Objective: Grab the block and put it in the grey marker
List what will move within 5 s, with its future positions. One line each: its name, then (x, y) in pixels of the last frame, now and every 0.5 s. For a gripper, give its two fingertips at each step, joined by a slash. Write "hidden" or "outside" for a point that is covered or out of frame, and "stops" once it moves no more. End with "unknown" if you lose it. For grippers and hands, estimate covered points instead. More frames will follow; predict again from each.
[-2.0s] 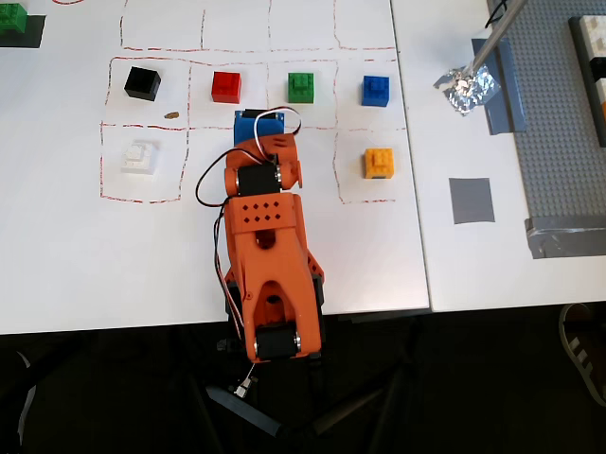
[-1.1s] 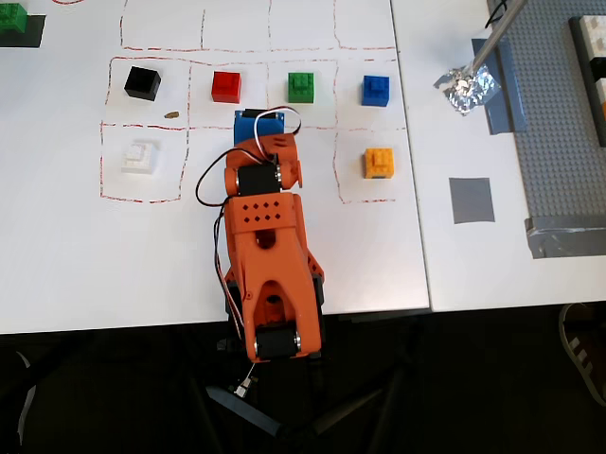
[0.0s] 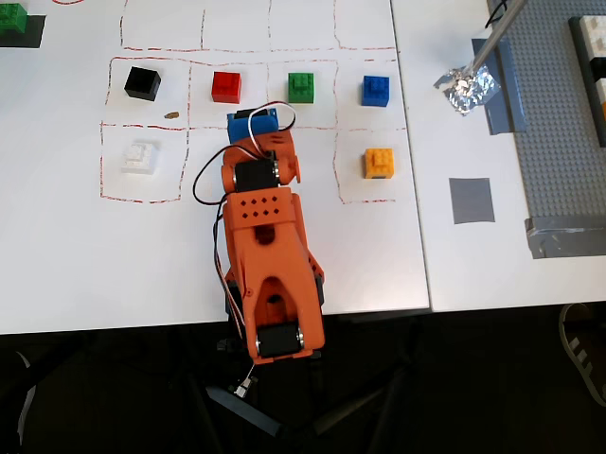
gripper: (250, 122)/(250, 122) (192, 102)/(192, 102) (149, 86)/(149, 86) (142, 76)/(148, 56) (148, 86)/(157, 38) (157, 99)/(166, 53) (158, 101)/(165, 60) (158, 102)/(161, 80) (142, 76)/(153, 52) (262, 95)/(288, 80) (375, 152)/(404, 146)

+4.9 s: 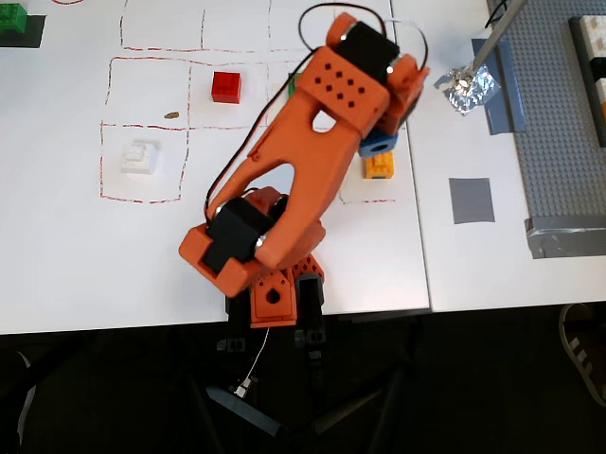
gripper: (356, 144)/(385, 137) (442, 180)/(471, 178) (476, 209)/(503, 208) (485, 208)/(512, 207) (468, 214)/(495, 211) (467, 209)/(519, 203) (505, 216)/(555, 206) (480, 190)/(481, 190) (381, 91)/(381, 91) (295, 59)/(295, 59) (254, 110)/(254, 110)

